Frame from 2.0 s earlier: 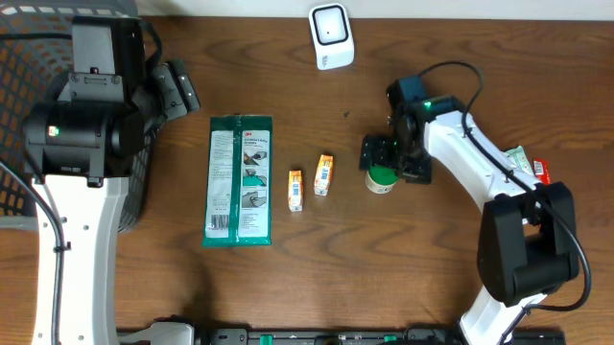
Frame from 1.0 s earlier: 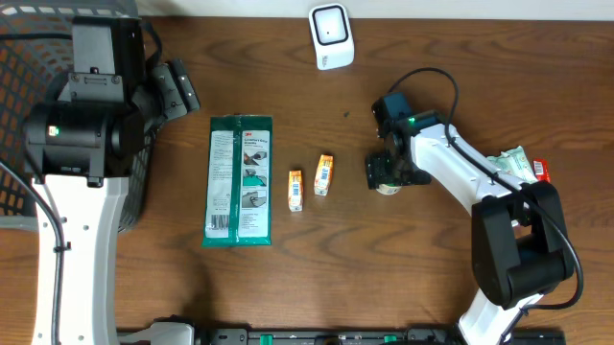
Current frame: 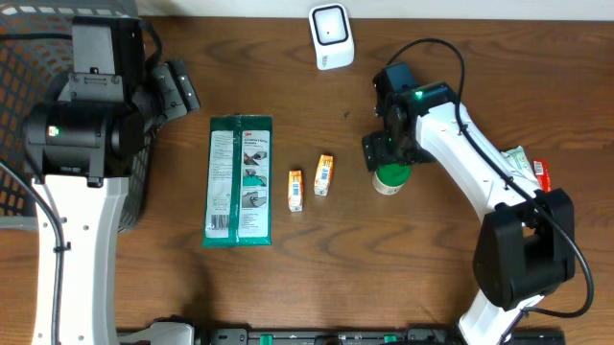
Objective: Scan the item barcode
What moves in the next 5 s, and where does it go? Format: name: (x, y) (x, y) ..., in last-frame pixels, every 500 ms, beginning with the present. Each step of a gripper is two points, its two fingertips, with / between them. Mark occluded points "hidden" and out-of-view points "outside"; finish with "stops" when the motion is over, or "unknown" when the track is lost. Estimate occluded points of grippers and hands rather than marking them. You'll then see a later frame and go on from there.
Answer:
white jar with green lid: (390, 177) (390, 177) (390, 177) (390, 177) (390, 177) (389, 177) (389, 177) (389, 177) (389, 173) (393, 93) (377, 32)
robot's right gripper: (373, 164)/(411, 158) (374, 167)/(411, 162) (374, 178)/(407, 176) (373, 181)/(403, 179) (374, 180)/(402, 178) (374, 179)/(401, 178) (373, 181)/(403, 179) (375, 182)/(402, 180) (375, 182)/(403, 181) (376, 94)/(408, 91) (358, 46)/(391, 42)

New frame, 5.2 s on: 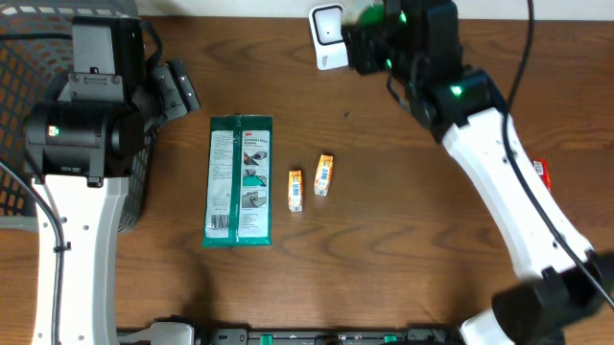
white jar with green lid: (366, 13) (347, 11) (335, 11) (334, 12) (349, 12) (392, 26) (441, 128) (448, 161) (468, 164) (488, 168) (505, 170)
pale green wipes packet: hidden hidden (518, 179) (518, 179) (518, 179) (518, 179) (518, 179) (518, 179) (524, 184) (529, 189) (533, 194)
red stick sachet: (543, 193) (543, 193) (543, 193) (543, 193) (543, 193) hidden hidden hidden hidden hidden (555, 199)
robot's right gripper: (345, 20)/(378, 16) outside outside (323, 11)/(348, 7) (324, 1)/outside (387, 34)/(411, 39) (427, 131)/(457, 132) (437, 164)/(465, 164) (479, 166)/(507, 172) (477, 173)/(521, 185) (476, 151)/(521, 169)

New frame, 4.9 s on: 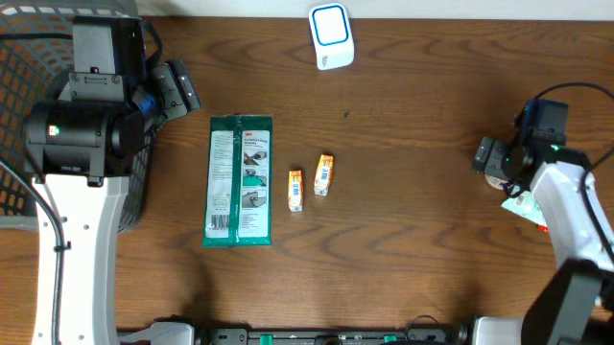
orange tissue pack: (323, 174) (323, 174) (323, 174) (323, 174) (325, 175) (330, 176) (352, 166) (375, 158) (393, 152) (393, 150) (391, 135)
robot's left gripper: (130, 99)/(182, 82) (130, 99)/(182, 82) (130, 99)/(182, 82) (130, 99)/(182, 82) (130, 99)/(182, 82) (130, 99)/(182, 82) (130, 99)/(182, 82) (130, 99)/(182, 82) (167, 110)/(215, 95) (272, 123)/(309, 132) (317, 120)/(350, 141)
robot's right gripper: (481, 157)/(527, 173) (412, 133)/(451, 141) (320, 150)/(356, 147) (315, 164)/(343, 162) (320, 165)/(337, 165) (325, 166)/(334, 166) (356, 149)/(361, 150) (383, 140)/(386, 140) (395, 138)/(397, 138) (395, 138)/(395, 137) (398, 117)/(398, 115)

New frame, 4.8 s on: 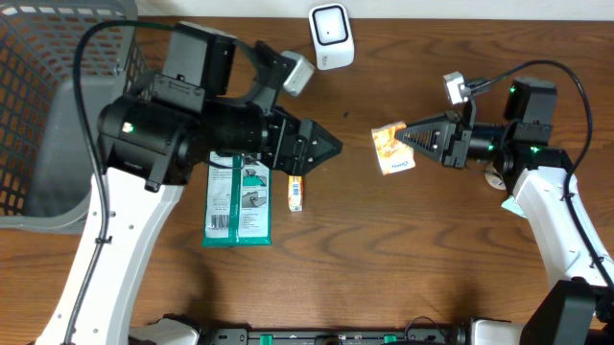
orange tissue pack: (393, 148) (387, 116) (367, 108) (360, 105) (358, 106) (341, 106) (317, 96) (315, 85) hidden hidden hidden
robot's left gripper: (306, 128)/(341, 147) (323, 107)/(357, 130) (334, 98)/(362, 119) (351, 100)/(365, 110) (356, 105)/(362, 109) (330, 107)/(336, 109) (316, 94)/(324, 96) (310, 70)/(316, 73) (324, 7)/(328, 13) (331, 19)/(333, 25) (324, 10)/(326, 15)
robot's right gripper: (397, 131)/(397, 130) (391, 102)/(390, 99) (374, 91)/(373, 89) (368, 87)/(367, 86) (375, 85)/(368, 70) (372, 99)/(376, 105) (341, 152)/(361, 154) (347, 180)/(383, 181) (366, 185)/(408, 186) stops

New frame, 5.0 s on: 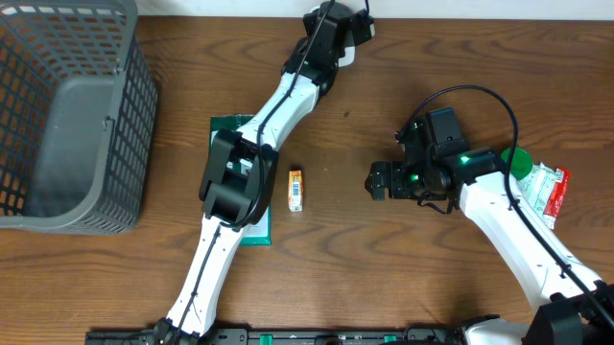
orange tissue pack: hidden hidden hidden hidden hidden (462, 156) (469, 177) (476, 197) stops
robot's left gripper: (324, 10)/(326, 15) (322, 14)/(323, 19) (321, 18)/(323, 24) (341, 85)/(347, 89) (369, 102)/(374, 105) (461, 154)/(465, 158) (473, 172)/(495, 195) (433, 132)/(462, 152) (267, 116)/(306, 126) (191, 118)/(233, 115) (181, 123)/(223, 118)
robot's right gripper: (367, 185)/(409, 186) (367, 185)/(409, 186) (367, 185)/(409, 186) (366, 180)/(407, 181) (439, 158)/(462, 166) (515, 169)/(537, 188) (517, 169)/(542, 193) (505, 170)/(537, 200) (419, 171)/(454, 179) (307, 198)/(341, 193) (281, 185)/(312, 179)

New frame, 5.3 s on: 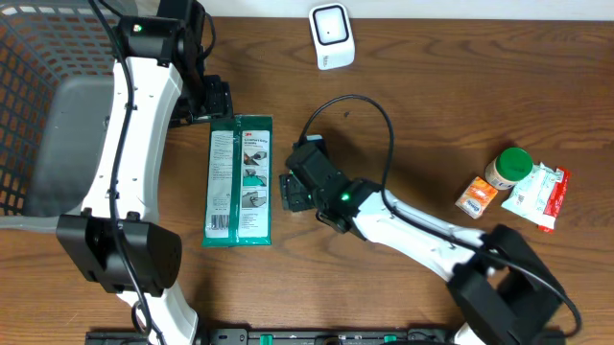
robot's left gripper: (181, 123)/(223, 118) (181, 123)/(223, 118) (181, 122)/(223, 117) (181, 122)/(223, 117) (181, 122)/(223, 117) (181, 122)/(223, 117) (181, 122)/(223, 117) (181, 122)/(223, 117) (200, 121)/(240, 117) (283, 100)/(302, 98) (339, 87)/(342, 99)
robot's right gripper: (282, 186)/(311, 181) (288, 189)/(308, 186) (291, 186)/(309, 183) (290, 185)/(309, 181) (291, 186)/(308, 182) (292, 184)/(309, 181) (293, 184)/(308, 181) (296, 186)/(307, 183) (309, 183)/(309, 183) (371, 131)/(372, 131) (382, 119)/(383, 119)

